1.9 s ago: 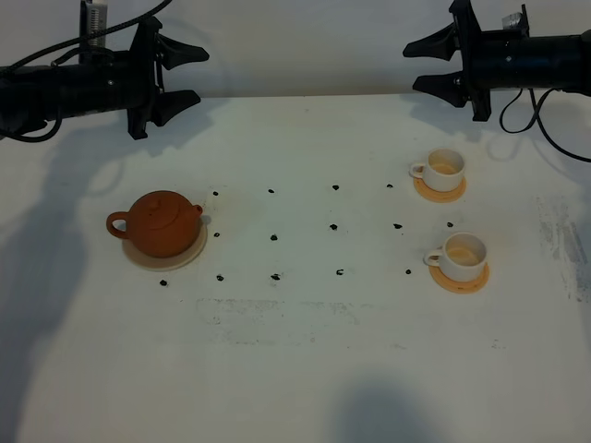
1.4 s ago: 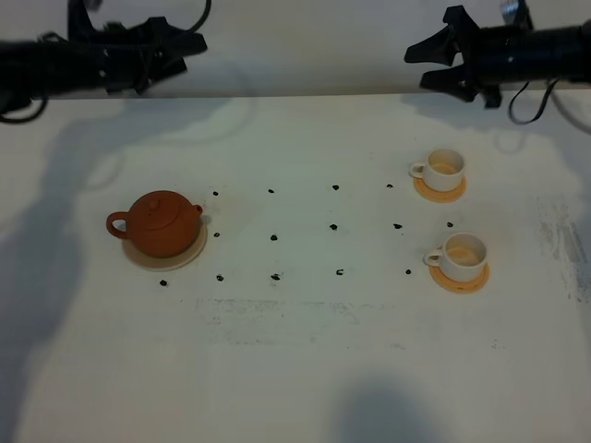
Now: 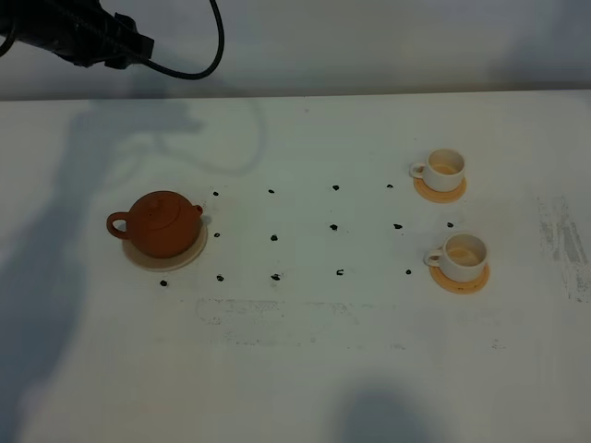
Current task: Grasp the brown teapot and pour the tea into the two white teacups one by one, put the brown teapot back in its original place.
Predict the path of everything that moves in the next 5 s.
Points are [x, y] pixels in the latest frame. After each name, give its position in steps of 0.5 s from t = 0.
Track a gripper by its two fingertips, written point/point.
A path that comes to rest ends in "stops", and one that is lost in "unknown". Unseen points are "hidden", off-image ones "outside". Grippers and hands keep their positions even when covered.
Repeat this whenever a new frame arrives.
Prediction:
left gripper: [152, 48]/[135, 24] [135, 48]/[119, 25] [110, 76]/[89, 48] [98, 108]/[74, 81] [87, 151]/[67, 129] [90, 177]/[68, 155] [99, 201]/[76, 179] [109, 205]/[85, 183] [116, 199]/[88, 174] [116, 192]/[90, 169] [116, 193]/[89, 169]

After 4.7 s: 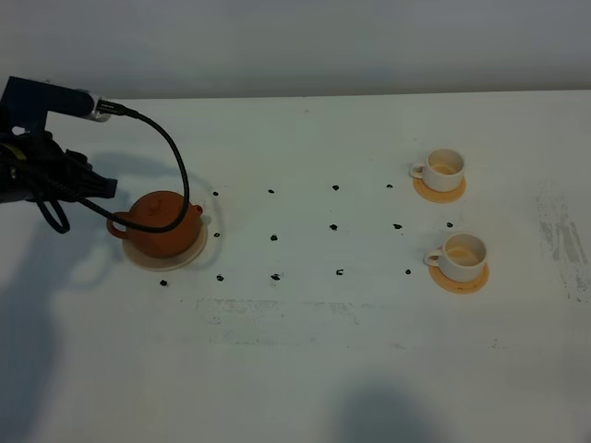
left gripper: [116, 188]/[90, 165] [116, 197]/[89, 172] [114, 169]/[85, 152] [126, 168]/[105, 177] [139, 171]/[124, 197] [141, 176]/[128, 205] [137, 186]/[124, 217] [125, 197]/[111, 229] [112, 207]/[98, 242] [74, 201]/[58, 198] [65, 210]/[46, 177]

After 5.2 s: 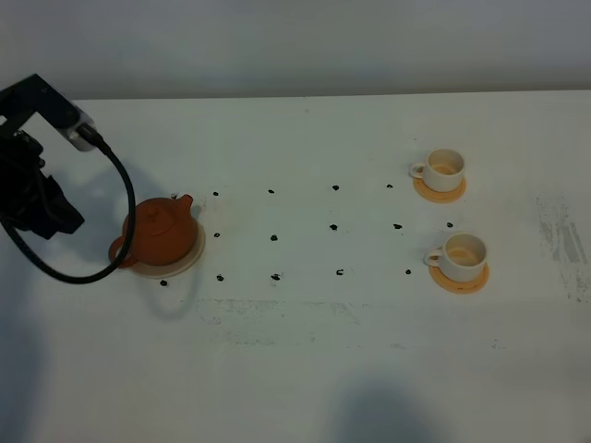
left gripper: [79, 224]/[57, 189] [94, 248]/[72, 208] [101, 260]/[87, 222] [99, 262]/[91, 226] [104, 257]/[98, 223] [110, 259]/[105, 225] [115, 262]/[111, 228] [119, 263]/[114, 228] [122, 265]/[117, 229] [124, 269]/[117, 232] [123, 267]/[118, 234]

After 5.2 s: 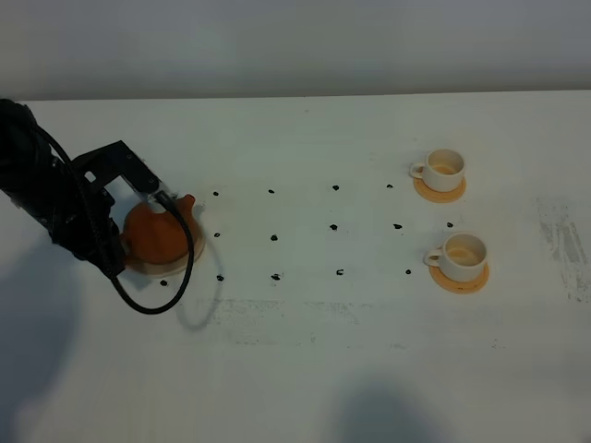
brown teapot: [158, 232] [158, 232] [159, 232] [159, 232] [159, 232] [162, 230] [165, 228] [167, 227] [167, 222] [169, 207] [188, 189]
left gripper: [123, 267]/[118, 235] [123, 263]/[119, 238] [124, 259]/[119, 241] [125, 256]/[119, 244] [125, 255]/[120, 245] [127, 250]/[122, 241] [129, 246]/[124, 238] [131, 243]/[127, 235] [133, 237]/[128, 229] [136, 222]/[131, 214] [156, 204]/[151, 196]

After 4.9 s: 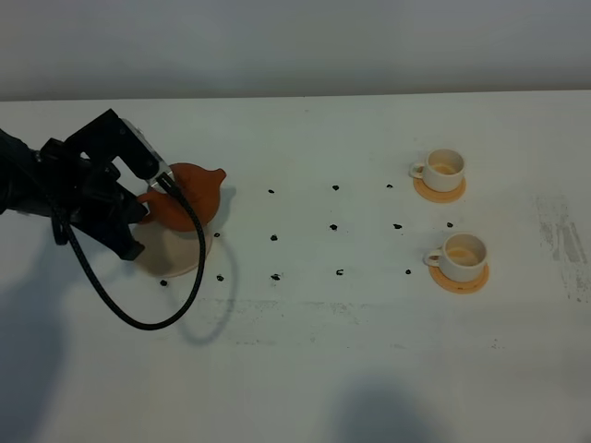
brown teapot: [181, 197] [211, 166] [247, 161] [293, 170] [319, 173] [346, 181] [372, 190] [392, 202] [398, 207] [403, 212] [406, 216]
left gripper: [149, 212]/[144, 204] [177, 179]/[172, 171] [209, 173]/[205, 165] [250, 180]/[247, 171] [275, 177]/[273, 169] [301, 178]/[300, 170] [328, 183]/[328, 174] [347, 193]/[348, 184] [353, 196]/[355, 188] [359, 200]/[361, 191] [363, 201]/[364, 193]

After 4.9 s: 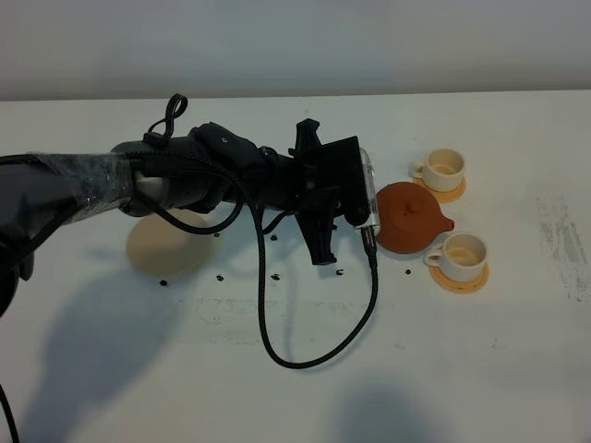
brown teapot: [405, 217] [409, 214] [409, 212] [406, 216] [407, 217] [408, 215] [410, 213] [411, 211] [410, 208] [411, 208] [417, 203]
left gripper: [362, 202]/[364, 194] [366, 197]/[368, 189] [367, 193]/[368, 185] [367, 193]/[369, 185] [369, 191]/[372, 183] [373, 189]/[375, 181] [376, 186]/[378, 178] [377, 184]/[380, 176] [377, 181]/[380, 173] [377, 180]/[380, 172] [382, 176]/[385, 168]

